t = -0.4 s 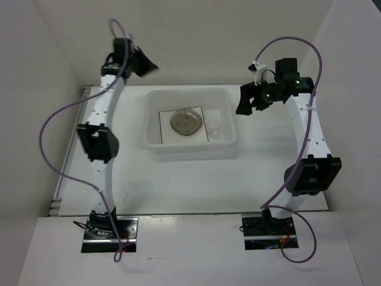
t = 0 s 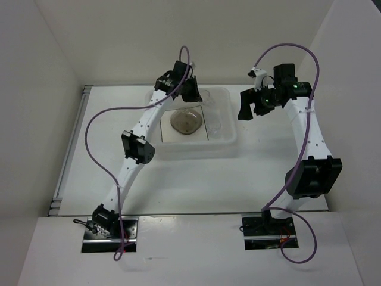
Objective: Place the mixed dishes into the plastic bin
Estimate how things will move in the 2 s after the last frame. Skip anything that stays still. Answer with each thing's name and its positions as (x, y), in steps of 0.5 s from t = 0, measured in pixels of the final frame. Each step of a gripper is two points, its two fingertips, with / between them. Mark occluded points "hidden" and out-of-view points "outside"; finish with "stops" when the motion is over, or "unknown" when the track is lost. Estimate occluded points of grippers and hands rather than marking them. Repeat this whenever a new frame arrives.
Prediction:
clear plastic cup: (206, 98) (209, 106) (212, 113) (214, 116) (214, 116)
robot's left gripper: (201, 100)/(201, 100) (203, 106)/(203, 106) (207, 117)/(210, 117) (191, 93)/(205, 91) (95, 86)/(113, 75)
robot's right gripper: (239, 118)/(253, 112) (239, 117)/(254, 111) (240, 122)/(254, 116) (243, 119)/(261, 113) (243, 121)/(261, 115)

